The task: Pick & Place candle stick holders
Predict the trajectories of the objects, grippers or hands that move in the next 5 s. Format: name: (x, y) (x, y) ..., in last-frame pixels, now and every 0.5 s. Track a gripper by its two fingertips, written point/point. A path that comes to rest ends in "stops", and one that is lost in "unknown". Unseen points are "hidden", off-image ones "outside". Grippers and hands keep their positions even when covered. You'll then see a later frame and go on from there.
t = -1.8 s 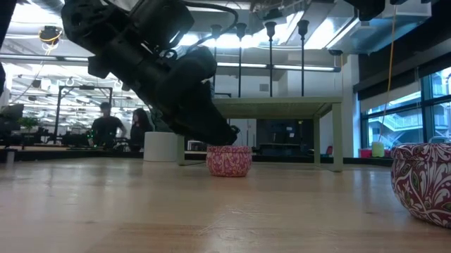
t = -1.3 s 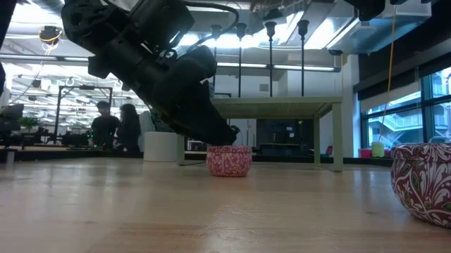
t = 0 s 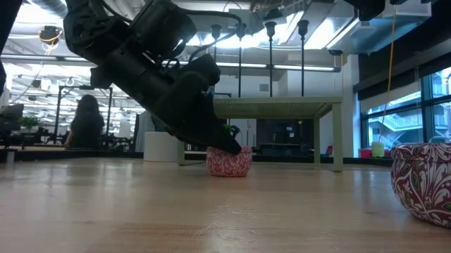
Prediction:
pink patterned candle tin: (229, 161) (237, 153) (263, 125) (271, 88) (260, 79) (245, 78) (235, 78) (233, 83) (232, 86) (233, 89) (236, 92)
robot's left gripper: (231, 152)/(238, 150) (233, 151)/(240, 148) (262, 119)/(273, 108) (270, 92)/(283, 79) (251, 51)/(263, 37) (238, 67)/(252, 59) (231, 77)/(245, 71) (228, 83)/(241, 78) (230, 83)/(242, 78) (229, 87)/(242, 82) (234, 89)/(247, 86)

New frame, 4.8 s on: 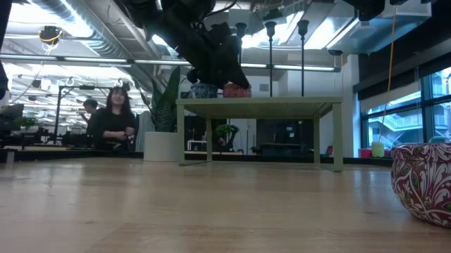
robot's left gripper: (234, 90)/(247, 87) (232, 90)/(245, 87) (233, 90)/(245, 88) (233, 90)/(246, 88) (233, 90)/(245, 88) (232, 91)/(244, 89) (233, 82)/(247, 83) (244, 58)/(258, 55) (224, 8)/outside outside (183, 22)/outside

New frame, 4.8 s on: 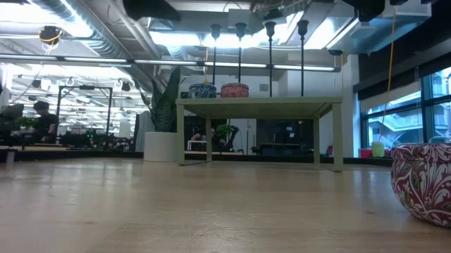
robot's left gripper: (182, 17)/outside (181, 29)/(182, 2) stops
robot's right gripper: outside outside outside outside outside outside/(406, 47) outside/(444, 94) outside outside outside outside

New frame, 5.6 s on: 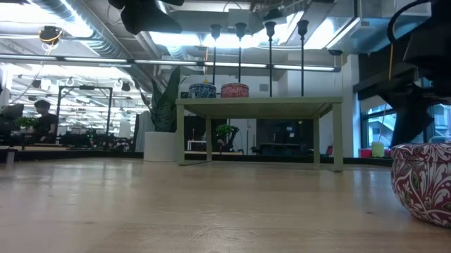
teal patterned candle tin: hidden hidden hidden hidden hidden hidden hidden hidden hidden (290, 77) (275, 86)
robot's right gripper: (442, 163)/(393, 149) outside/(404, 159) (414, 154)/(381, 143) (398, 152)/(371, 142) (449, 165)/(412, 155) outside/(431, 165) outside/(433, 165) (398, 117)/(385, 125) (298, 55)/(308, 67) (276, 70)/(291, 78) (262, 83)/(278, 91)

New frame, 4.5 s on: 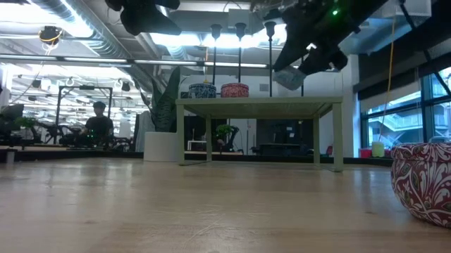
teal patterned candle tin: (290, 77) (275, 86) (273, 89) stops
maroon floral candle tin: (437, 185) (437, 185) (437, 185) (437, 185) (437, 185) (437, 185) (437, 185) (439, 185) (433, 184) (428, 184) (424, 183)
robot's right gripper: (276, 70)/(291, 78) (262, 83)/(278, 91) (259, 84)/(275, 94) (259, 80)/(275, 89) (259, 29)/(264, 52) outside/(295, 38) outside/(352, 47) outside/(404, 147) outside/(411, 185) outside/(395, 181) outside/(400, 181)

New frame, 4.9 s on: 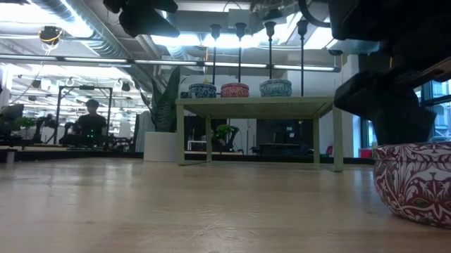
maroon floral candle tin: (424, 183) (421, 179) (405, 117) (365, 82) (312, 74) (311, 82) (309, 82) (311, 82) (311, 83) (313, 85) (314, 87)
robot's right gripper: outside/(398, 182) outside/(390, 180) outside/(404, 130) (347, 52)/(336, 63) (307, 72)/(318, 74) (306, 79)/(317, 82) (304, 79)/(316, 83) (305, 80)/(316, 83) (306, 80)/(316, 84) stops

